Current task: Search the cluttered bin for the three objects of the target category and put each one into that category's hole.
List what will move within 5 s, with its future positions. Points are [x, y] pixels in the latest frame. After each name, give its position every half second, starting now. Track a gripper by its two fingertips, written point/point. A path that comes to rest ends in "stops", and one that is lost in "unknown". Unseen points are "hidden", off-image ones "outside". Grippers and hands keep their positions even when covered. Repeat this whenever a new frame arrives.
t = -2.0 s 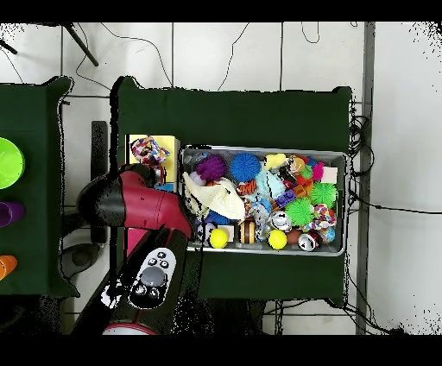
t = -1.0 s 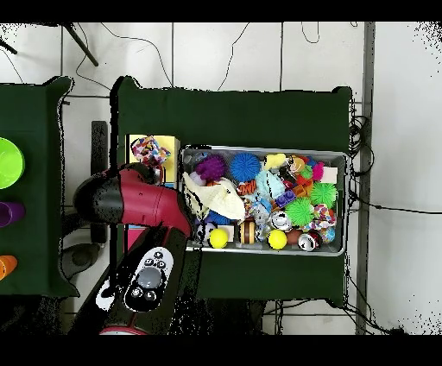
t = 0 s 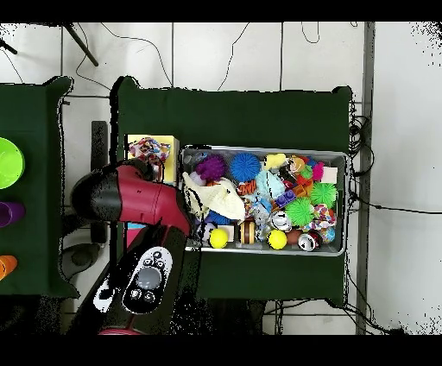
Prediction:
gripper: [154, 164]/[158, 164] [149, 161]/[162, 161] [148, 161]/[162, 162] [149, 162]/[162, 163] [148, 169]/[162, 169] [147, 173]/[161, 173] [145, 173]/[159, 173] [138, 176]/[153, 176] [137, 174]/[152, 174] [132, 167]/[148, 166] [131, 163]/[147, 162]

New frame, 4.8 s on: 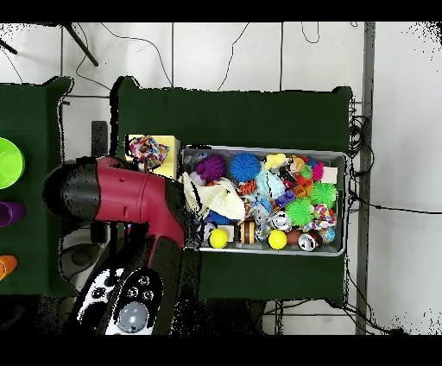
gripper: [131, 163]/[147, 163] [140, 160]/[146, 160] [146, 158]/[146, 158] [146, 155]/[146, 155] [144, 141]/[144, 141] [140, 129]/[140, 129] [140, 128]/[140, 128] [145, 127]/[145, 127] [149, 129]/[149, 129] stops

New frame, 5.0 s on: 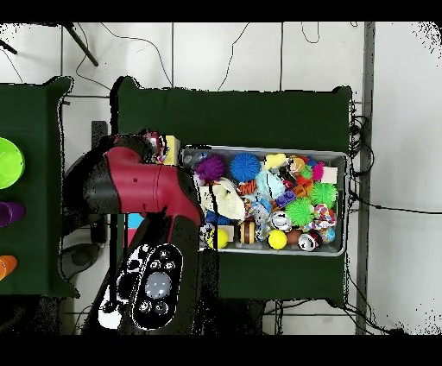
multicolored patterned cloth: [149, 152] [149, 152] [149, 152] [149, 153] [149, 154] [149, 154] [149, 154] [148, 155] [146, 155] [143, 156] [142, 157]
gripper: [151, 129]/[151, 129] [151, 124]/[151, 124] [153, 127]/[153, 127] [159, 134]/[159, 134] [165, 136]/[165, 136] [166, 137]/[166, 137] [167, 139]/[167, 139] [166, 140]/[166, 140] [167, 147]/[167, 147] [162, 156]/[162, 156] [156, 159]/[156, 159]

